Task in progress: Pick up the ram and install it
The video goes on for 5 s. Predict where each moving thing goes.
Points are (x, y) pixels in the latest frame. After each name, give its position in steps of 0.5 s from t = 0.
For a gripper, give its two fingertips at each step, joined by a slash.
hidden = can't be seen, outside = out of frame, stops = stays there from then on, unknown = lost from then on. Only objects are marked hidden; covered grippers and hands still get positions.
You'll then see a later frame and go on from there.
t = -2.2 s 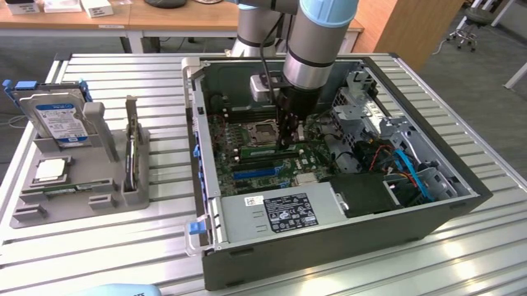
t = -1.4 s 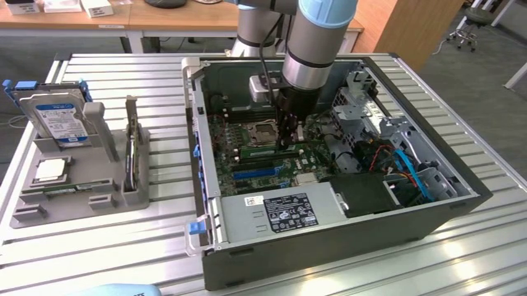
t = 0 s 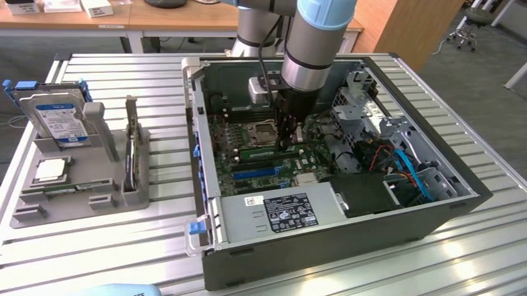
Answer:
black robot gripper: (282, 150)/(282, 147) (282, 151)/(282, 148) (283, 152)/(281, 147) (283, 153)/(281, 146) (283, 152)/(281, 145) (284, 151)/(281, 143) (284, 148)/(282, 140) (285, 145)/(282, 137) (285, 142)/(283, 134) stops

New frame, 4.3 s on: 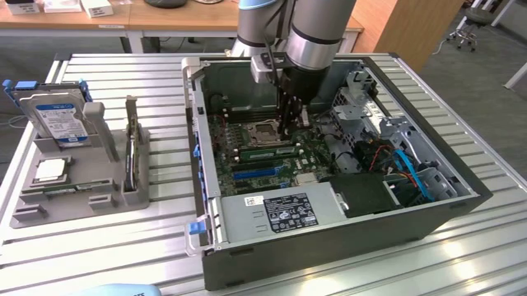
black robot gripper: (286, 140)/(283, 132) (286, 139)/(284, 132) (286, 138)/(284, 131) (287, 137)/(284, 130) (287, 136)/(285, 130) (288, 135)/(287, 130) (289, 134)/(288, 130) (291, 133)/(291, 130) (296, 132)/(295, 129) (303, 132)/(302, 129) (306, 132)/(305, 129)

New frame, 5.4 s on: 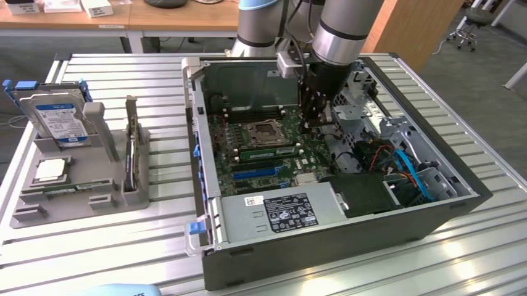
black robot gripper: (307, 132)/(306, 129) (306, 134)/(305, 131) (306, 135)/(305, 132) (305, 137)/(304, 134) (304, 139)/(304, 136) (304, 140)/(303, 137) stops

